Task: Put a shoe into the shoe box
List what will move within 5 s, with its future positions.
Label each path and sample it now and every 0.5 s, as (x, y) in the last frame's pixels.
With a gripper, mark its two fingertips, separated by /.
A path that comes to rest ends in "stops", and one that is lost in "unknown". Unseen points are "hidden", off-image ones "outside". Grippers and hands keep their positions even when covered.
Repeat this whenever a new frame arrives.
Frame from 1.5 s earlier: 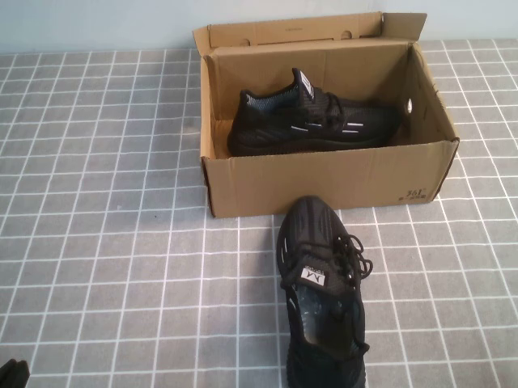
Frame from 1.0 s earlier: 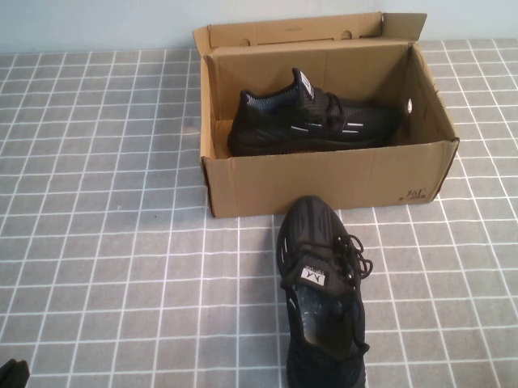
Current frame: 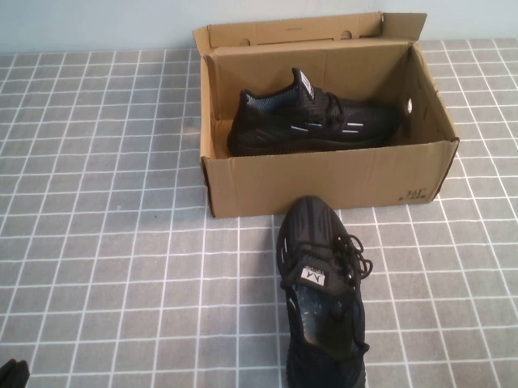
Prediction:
black sneaker with loose laces: (322, 297) (322, 297) (322, 297) (322, 297) (322, 297) (322, 298) (322, 299) (321, 299) (321, 300) (339, 311) (397, 315)
robot's right gripper: outside outside (481, 280)/(481, 280) (347, 348)/(347, 348) (300, 327)/(312, 283) (304, 300)/(312, 258) (311, 274)/(324, 237) (306, 282)/(318, 252) (316, 271)/(316, 270) (352, 258)/(352, 257) (397, 247)/(398, 246)

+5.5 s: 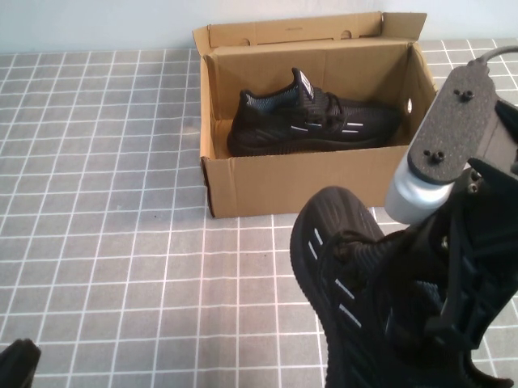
black sneaker with loose laces: (388, 317) (382, 318) (364, 285) (383, 227) (372, 252) (380, 288) (379, 283) (381, 285) (381, 285) (379, 283) (380, 266)
robot's left gripper: (27, 350)/(27, 350) (10, 317)/(10, 317) (101, 260)/(101, 260) (183, 178)/(183, 178) (224, 135)/(224, 135) (259, 156)/(261, 162) (302, 170)/(307, 228) (324, 201)/(324, 261) (332, 206)/(330, 264) (342, 210)/(340, 266) (347, 230)/(347, 249)
robot's right gripper: (389, 261)/(389, 260) (382, 263)/(383, 262) (364, 213)/(365, 212) (397, 156)/(397, 155) (361, 197)/(361, 195) (348, 224)/(348, 223) (352, 219)/(352, 217) (353, 217)/(352, 216) (351, 217)/(351, 216) stops

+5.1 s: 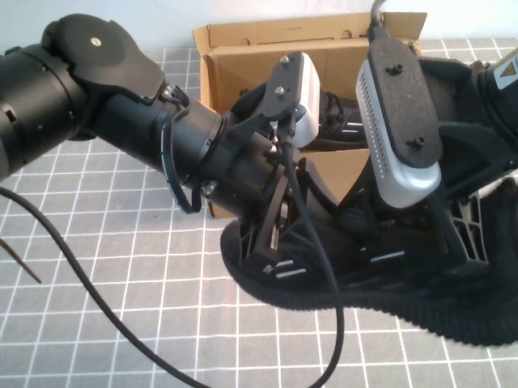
black sneaker with loose laces: (380, 263) (362, 215) (337, 149) (340, 71) (340, 90) (330, 116) (326, 132) (331, 134) (335, 136) (332, 144) (331, 150)
robot's left gripper: (348, 237)/(348, 245) (330, 216)/(330, 218) (318, 146)/(319, 148) (328, 54)/(329, 56) (335, 81)/(336, 82) (329, 105)/(330, 106) (327, 123)/(327, 124) (341, 122)/(342, 124) (341, 133)/(341, 135) (340, 147)/(340, 148) (335, 110)/(346, 146)
robot's right gripper: (347, 218)/(347, 216) (385, 209)/(390, 182) (499, 172)/(503, 167) outside outside stops

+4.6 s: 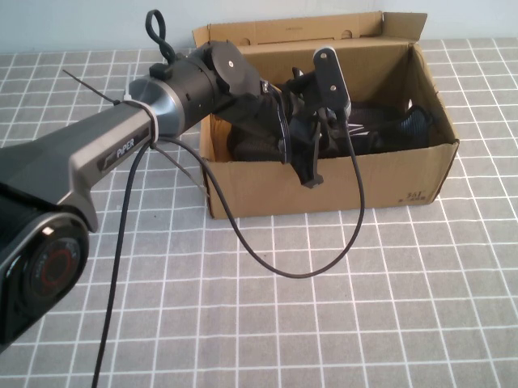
black sneaker with loose laces: (332, 145) (330, 151) (329, 156) (329, 157) (329, 157) (329, 157) (329, 157) (329, 157) (329, 157) (324, 157) (317, 156)
robot's left gripper: (340, 150)/(340, 153) (335, 83)/(348, 123) (319, 44)/(349, 67) (261, 76)/(287, 89) (262, 98)/(288, 108) (263, 99)/(290, 106) (236, 94)/(260, 100) (229, 98)/(253, 104) (230, 113)/(253, 118) (239, 107)/(247, 109) (245, 97)/(248, 98)
robot's right gripper: outside outside outside outside (490, 189)/(490, 189) (487, 190)/(487, 190) (486, 196)/(486, 196) (486, 205)/(486, 205) (473, 217)/(473, 217) stops

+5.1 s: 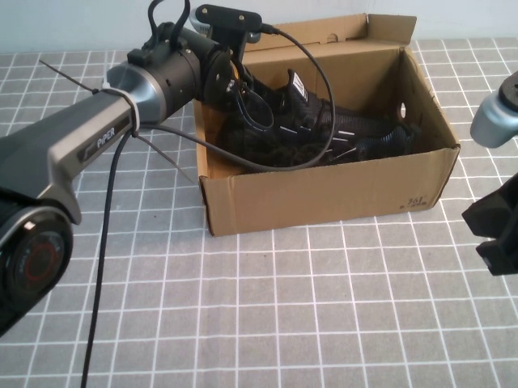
robot's left gripper: (246, 95)/(248, 96) (234, 105)/(248, 109) (212, 82)/(244, 91) (173, 27)/(177, 29) (76, 42)/(76, 42) outside (76, 334)/(76, 334) (79, 380)/(79, 380) stops
robot's right gripper: (472, 221)/(472, 221) (468, 225)/(468, 225) (462, 229)/(462, 229) (493, 218)/(493, 218) outside outside outside outside outside outside outside

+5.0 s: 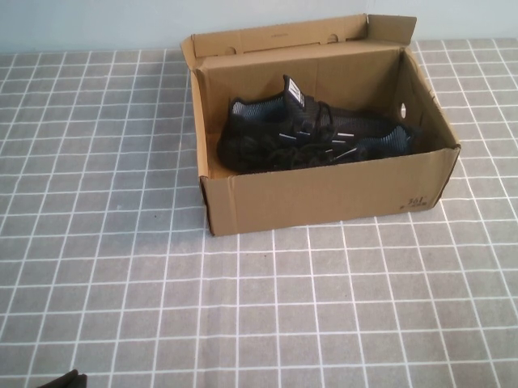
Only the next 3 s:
robot's left gripper: (78, 381)/(78, 381) (78, 381)/(78, 381) (78, 381)/(78, 381) (78, 381)/(78, 381) (1, 308)/(1, 308) (9, 368)/(9, 368) (8, 369)/(8, 369)

